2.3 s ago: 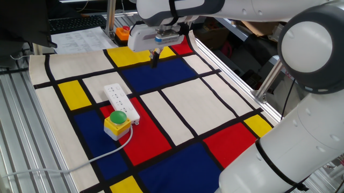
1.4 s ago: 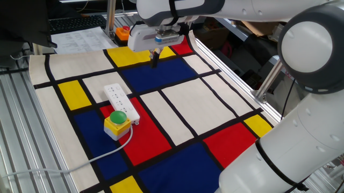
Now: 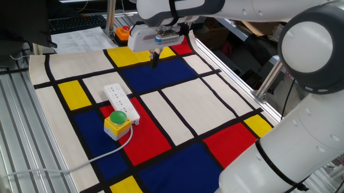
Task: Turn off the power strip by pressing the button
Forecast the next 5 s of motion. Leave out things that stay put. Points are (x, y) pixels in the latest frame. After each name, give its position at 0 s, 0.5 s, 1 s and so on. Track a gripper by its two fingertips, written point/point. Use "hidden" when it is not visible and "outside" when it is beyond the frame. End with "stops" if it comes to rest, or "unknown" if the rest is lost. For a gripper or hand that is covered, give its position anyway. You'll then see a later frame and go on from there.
robot gripper: (153, 68)/(155, 67) (153, 68)/(155, 67) (153, 68)/(155, 67) (153, 68)/(155, 67) (153, 68)/(155, 67) (153, 70)/(155, 69) (150, 75)/(152, 75) (147, 76)/(149, 75) stops

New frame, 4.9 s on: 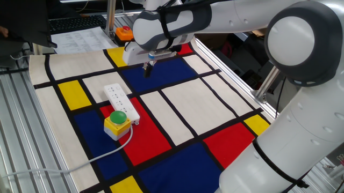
robot gripper: (146, 77)/(148, 77) (146, 78)/(148, 77) (145, 79)/(147, 78) (141, 80)/(143, 80) (137, 80)/(139, 80) (133, 82)/(135, 81) (131, 87)/(134, 86) (130, 91)/(136, 90) (126, 92)/(139, 89) (123, 93)/(142, 88) (121, 95)/(143, 89)

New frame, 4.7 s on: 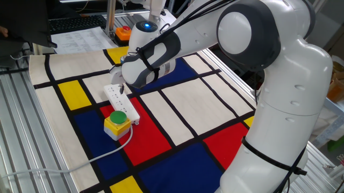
robot gripper: (121, 94)/(144, 88) (121, 95)/(143, 89) (121, 97)/(143, 92) (122, 99)/(144, 93) (125, 98)/(147, 93) (126, 99)/(148, 94) (126, 100)/(148, 96) stops

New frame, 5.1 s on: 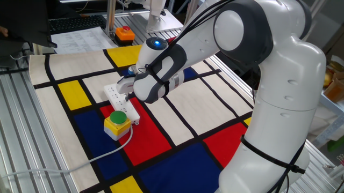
robot gripper: (127, 101)/(149, 98) (127, 102)/(149, 98) (127, 102)/(149, 98) (127, 102)/(149, 98) (126, 101)/(148, 98) (126, 101)/(148, 98) (125, 98)/(147, 94) (124, 92)/(146, 87) (125, 87)/(147, 83) (128, 80)/(150, 76) (133, 77)/(155, 72)

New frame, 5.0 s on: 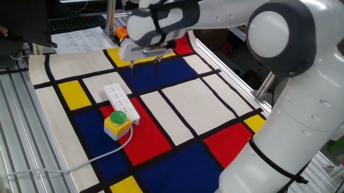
robot gripper: (133, 77)/(155, 72) (139, 74)/(161, 69) (140, 73)/(163, 68) (143, 72)/(166, 67) (146, 72)/(168, 67) (149, 73)/(171, 68) (151, 73)/(173, 67) (153, 72)/(175, 66) (154, 72)/(176, 66) (157, 71)/(172, 67) (163, 70)/(167, 69)

